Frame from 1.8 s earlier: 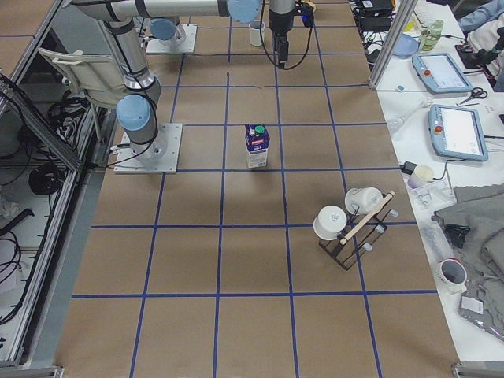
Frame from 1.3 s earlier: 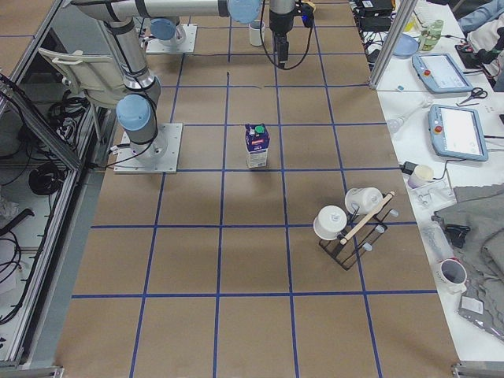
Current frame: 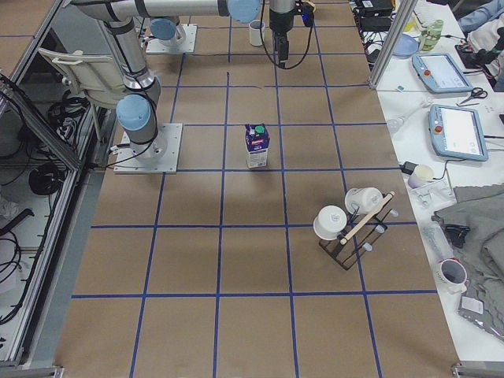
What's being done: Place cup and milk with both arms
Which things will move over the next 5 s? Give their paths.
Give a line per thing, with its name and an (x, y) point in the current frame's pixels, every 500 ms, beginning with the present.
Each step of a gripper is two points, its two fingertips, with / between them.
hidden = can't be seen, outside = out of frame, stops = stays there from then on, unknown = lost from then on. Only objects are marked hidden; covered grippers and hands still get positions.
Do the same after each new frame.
white cup: (257, 34) (257, 34) (257, 34) (257, 34) (257, 34) (257, 34) (258, 34) (264, 33) (271, 32) (274, 37) (270, 56)
robot's left gripper: outside outside outside outside (252, 3)/(260, 12) (248, 16)/(257, 24) (246, 19)/(255, 28) (250, 26)/(252, 28) (259, 22)/(260, 23) (270, 26)/(271, 26) (264, 45)/(265, 46)

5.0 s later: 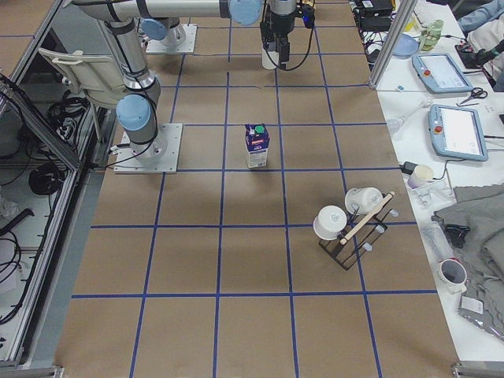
white cup: (270, 57) (267, 66) (263, 75) hidden hidden hidden hidden hidden (262, 77) stops
blue and white milk carton: (257, 146) (257, 146) (257, 146) (257, 146) (257, 146) (257, 146) (257, 145) (268, 130) (273, 109) (270, 87) (268, 83)
robot's left gripper: (264, 47)/(264, 47) (258, 60)/(259, 61) (257, 66)/(258, 67) (256, 59)/(264, 66) (267, 32)/(276, 41) outside/(281, 8) outside outside outside outside outside
robot's right gripper: (279, 53)/(282, 68) (279, 54)/(282, 69) (277, 63)/(281, 78) (270, 90)/(278, 106) (260, 115)/(268, 132) (257, 124)/(264, 139) (257, 131)/(261, 139) (266, 123)/(269, 130) (276, 89)/(277, 96) (270, 69)/(270, 75) (268, 68)/(268, 74)

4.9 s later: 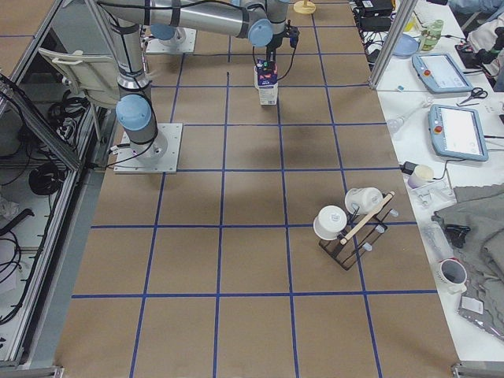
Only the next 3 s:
robot's right gripper: (268, 68)/(268, 73) (268, 70)/(268, 77) (276, 53)/(277, 67) (275, 36)/(276, 51) (277, 41)/(279, 57) stops

